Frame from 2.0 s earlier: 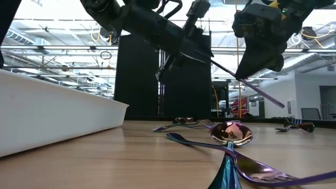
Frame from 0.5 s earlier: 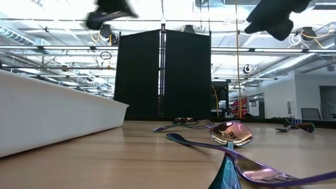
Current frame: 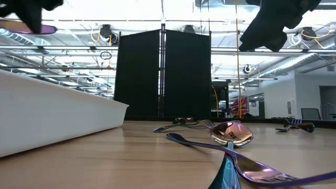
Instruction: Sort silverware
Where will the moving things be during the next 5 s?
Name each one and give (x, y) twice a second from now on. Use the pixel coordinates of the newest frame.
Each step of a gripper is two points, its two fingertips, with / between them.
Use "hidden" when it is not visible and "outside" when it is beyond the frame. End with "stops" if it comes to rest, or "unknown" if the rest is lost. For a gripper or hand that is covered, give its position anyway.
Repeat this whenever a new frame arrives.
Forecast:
robot's left gripper: (47, 29)/(47, 29) outside outside outside outside outside outside outside outside outside (279, 72)/(282, 70)
robot's right gripper: (242, 41)/(241, 49) (241, 39)/(240, 47) (241, 38)/(240, 47) (243, 38)/(241, 47) (242, 39)/(241, 47) (242, 39)/(241, 47) (242, 39)/(241, 47) (258, 51)/(257, 58) (293, 39)/(290, 50) (312, 26)/(306, 40) (301, 45)/(300, 53)

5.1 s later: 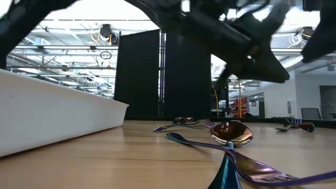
iridescent fork: (300, 126) (300, 126) (300, 126) (300, 126) (300, 126) (300, 126) (302, 126) (293, 104) (256, 71) (230, 46) (233, 15)
robot's left gripper: (284, 76)/(288, 74) (275, 90)/(278, 89) (237, 30)/(239, 28) (201, 36)/(202, 34) (203, 25)/(205, 23) (203, 24)/(205, 22) (203, 24)/(205, 22) (204, 24)/(205, 22) (217, 10)/(218, 7) (233, 14)/(235, 10) (215, 3)/outside
robot's right gripper: (302, 56)/(302, 61) (304, 70)/(311, 72) (300, 81)/(307, 82) (301, 88)/(310, 89) (293, 107)/(304, 108) (291, 123)/(302, 125) (293, 127)/(297, 128) (286, 109)/(286, 109) (248, 70)/(248, 70) (227, 48)/(227, 48) (217, 14)/(217, 14)

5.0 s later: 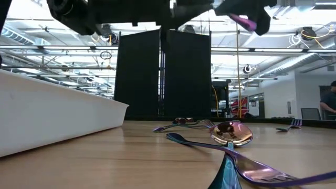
iridescent fork: (233, 15) (241, 8) (249, 1) (248, 1) (245, 0) (222, 13) (205, 23) (192, 32) (188, 34) (189, 33) (189, 31)
robot's left gripper: (215, 3)/outside outside outside outside outside outside (189, 8)/(189, 8) (186, 23)/(186, 23) (184, 24)/(184, 24) (185, 22)/(185, 22) (186, 21)/(188, 17)
robot's right gripper: (217, 14)/(217, 14) outside outside outside outside outside outside/(221, 1) (208, 31)/(216, 29) (186, 41)/(194, 38) (191, 45)/(198, 42) (192, 43)/(193, 43)

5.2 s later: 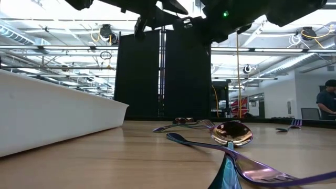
robot's left gripper: (186, 18)/(191, 11) outside outside outside outside outside outside outside outside outside outside
robot's right gripper: (193, 41)/(193, 41) outside outside outside outside outside outside outside outside outside outside

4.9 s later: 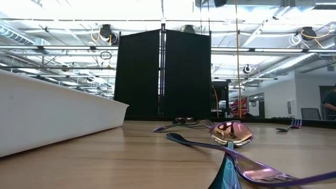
iridescent fork: hidden hidden hidden hidden hidden hidden (75, 10) (34, 36) (14, 56) (3, 67) hidden
robot's left gripper: outside outside outside outside outside outside (116, 11)/(116, 11) (47, 34)/(47, 34) outside outside outside

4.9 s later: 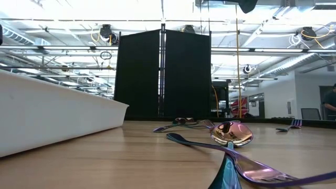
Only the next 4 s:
robot's left gripper: outside outside outside outside (144, 40)/(146, 33) (179, 78)/(183, 74) (197, 106)/(202, 105) (191, 116)/(195, 117) (191, 124)/(196, 124)
robot's right gripper: outside outside outside outside (216, 5)/(215, 19) (243, 56)/(243, 57) (244, 60)/(244, 60) stops

